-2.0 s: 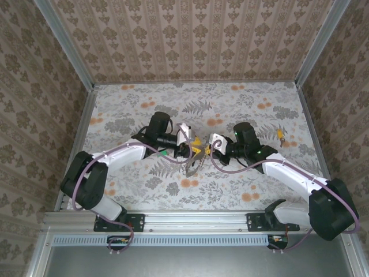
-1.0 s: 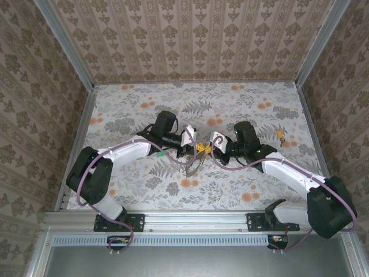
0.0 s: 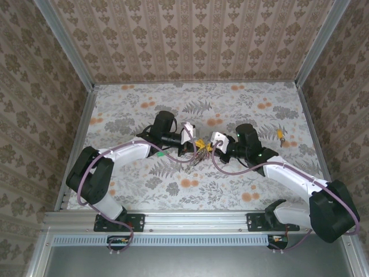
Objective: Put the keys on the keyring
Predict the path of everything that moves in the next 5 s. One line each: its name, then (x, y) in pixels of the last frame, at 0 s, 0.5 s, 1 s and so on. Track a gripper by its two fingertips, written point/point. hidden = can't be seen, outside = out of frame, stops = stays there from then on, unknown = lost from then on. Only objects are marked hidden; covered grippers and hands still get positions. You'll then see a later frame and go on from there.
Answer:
key with yellow tag: (281, 137) (281, 137) (281, 137) (281, 137) (281, 137) (281, 137) (281, 137) (281, 137) (280, 139) (243, 156) (232, 167)
key with red tag: (207, 154) (206, 154) (204, 157) (197, 156) stops
robot's right gripper: (207, 147)/(207, 146) (207, 147)/(207, 147) (207, 148)/(208, 148) (210, 146)/(211, 142) (240, 127)/(254, 125) (275, 136)/(284, 144) (283, 136)/(288, 141) (284, 132)/(288, 134) (280, 136)/(282, 138) (243, 153)/(246, 153) (238, 156)/(245, 158)

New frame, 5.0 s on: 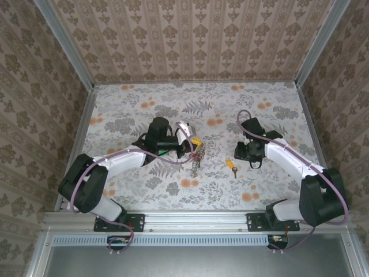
key with yellow tag: (232, 167) (230, 167) (228, 167) (227, 166) (226, 166) stops
robot's right gripper: (238, 156)/(245, 157) (235, 165)/(239, 166) (235, 165)/(236, 166) (231, 163)/(232, 163) (227, 161)/(230, 161) (228, 161)/(233, 162) (229, 163)/(233, 164) (227, 160)/(231, 161) (226, 160)/(228, 161) stops

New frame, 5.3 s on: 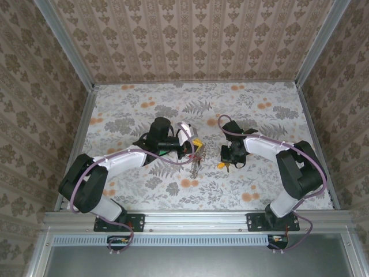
key with yellow tag: (224, 166) hidden (219, 149) (214, 154) (213, 155) (212, 155) (210, 154) (212, 152) (212, 154) stops
robot's left gripper: (201, 145)/(201, 145) (201, 145)/(201, 145) (203, 150)/(203, 150) (204, 153)/(204, 153) stops
robot's right gripper: (225, 161)/(227, 162) (225, 152)/(225, 152) (218, 149)/(219, 149) (211, 154)/(212, 153) (209, 155)/(210, 155) (209, 153)/(209, 153) (208, 152)/(209, 152) (211, 150)/(212, 149) (214, 150)/(218, 147) (212, 150)/(215, 144) (211, 154)/(213, 148)

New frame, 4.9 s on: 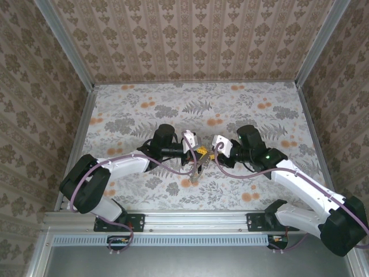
large metal keyring: (200, 164) (200, 164) (200, 164) (200, 164) (201, 164) (202, 164) (204, 164) (205, 162) (205, 161) stops
key with red tag: (195, 165) (195, 165) (195, 165) (196, 165) (196, 165) (199, 165) (204, 166) (204, 164) (204, 164) stops

